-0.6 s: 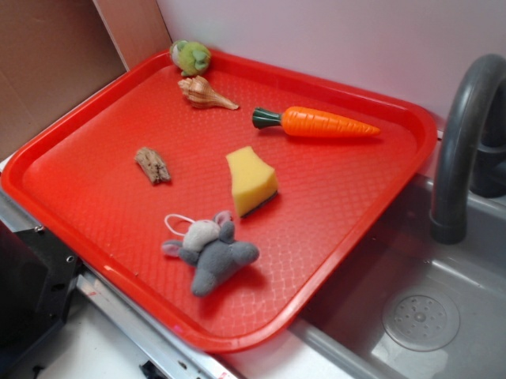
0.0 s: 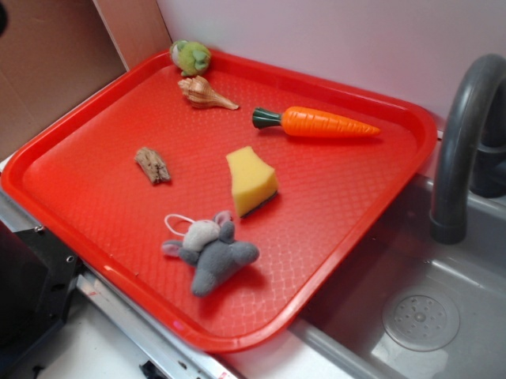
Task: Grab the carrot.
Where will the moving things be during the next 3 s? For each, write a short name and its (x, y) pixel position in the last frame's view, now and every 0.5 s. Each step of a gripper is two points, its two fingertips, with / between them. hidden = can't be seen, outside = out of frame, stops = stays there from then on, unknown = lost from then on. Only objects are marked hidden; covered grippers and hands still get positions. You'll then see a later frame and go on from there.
robot's right gripper: outside/(5, 22) outside/(113, 6) outside/(226, 41) (289, 63)/(277, 112) (302, 81)/(294, 125) (314, 114)/(303, 149) (284, 76)/(284, 104)

